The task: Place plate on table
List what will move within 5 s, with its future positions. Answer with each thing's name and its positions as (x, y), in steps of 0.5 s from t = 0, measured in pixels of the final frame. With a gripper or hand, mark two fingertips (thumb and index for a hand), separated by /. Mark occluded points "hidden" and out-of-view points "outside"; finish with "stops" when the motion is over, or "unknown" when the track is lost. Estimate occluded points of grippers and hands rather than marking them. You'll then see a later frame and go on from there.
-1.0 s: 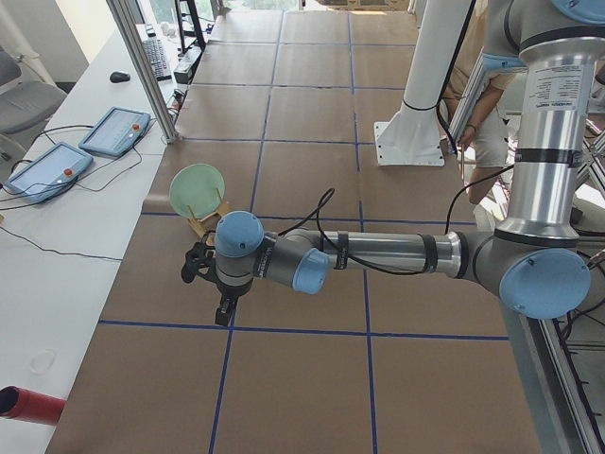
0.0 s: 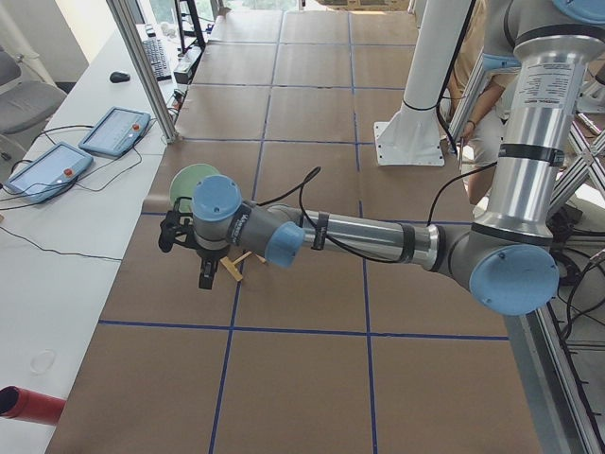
pale green plate: (197, 191) (197, 191) (197, 191) (197, 191) (197, 191) (197, 191) (197, 191) (197, 191) (196, 178) (194, 159) (200, 145)
wooden dish rack: (220, 232) (220, 232) (220, 232) (220, 232) (220, 232) (220, 232) (220, 232) (220, 232) (219, 228) (216, 223) (215, 219)
black robot gripper: (204, 288)/(207, 283) (194, 228)/(197, 224) (193, 208)/(197, 204) (197, 208)/(202, 204) (199, 205)/(205, 201) (198, 200)/(204, 196) (195, 194)/(200, 191) (193, 188)/(197, 185) (190, 172)/(194, 170) (187, 151)/(191, 149) (191, 136)/(195, 133)
person's hand: (462, 139)/(464, 145) outside outside outside (478, 207)/(480, 215) (478, 203)/(479, 210) (477, 196)/(477, 203) (476, 189)/(475, 196) outside outside outside

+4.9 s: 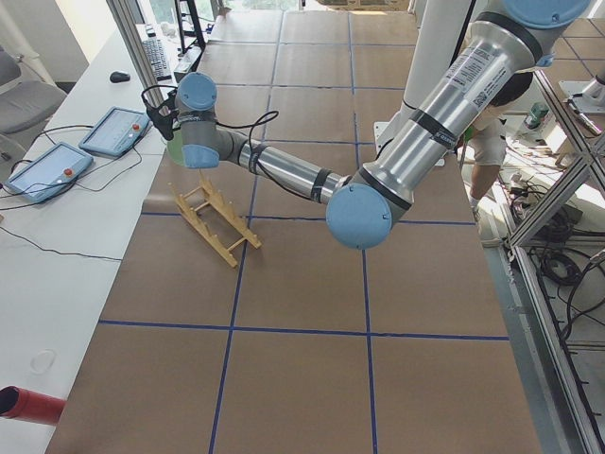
pale green plate: (193, 144) (227, 149) (262, 155) (290, 164) (309, 175) (314, 177) (319, 180) stops
black robot gripper: (184, 135)/(188, 132) (216, 138)/(220, 136) (248, 141)/(252, 139) (275, 150)/(279, 147) (294, 159)/(298, 156) (288, 151)/(292, 147) (282, 145)/(286, 140) (249, 212)/(255, 210) (225, 278)/(231, 277) (252, 329)/(258, 326) (256, 340)/(260, 336)

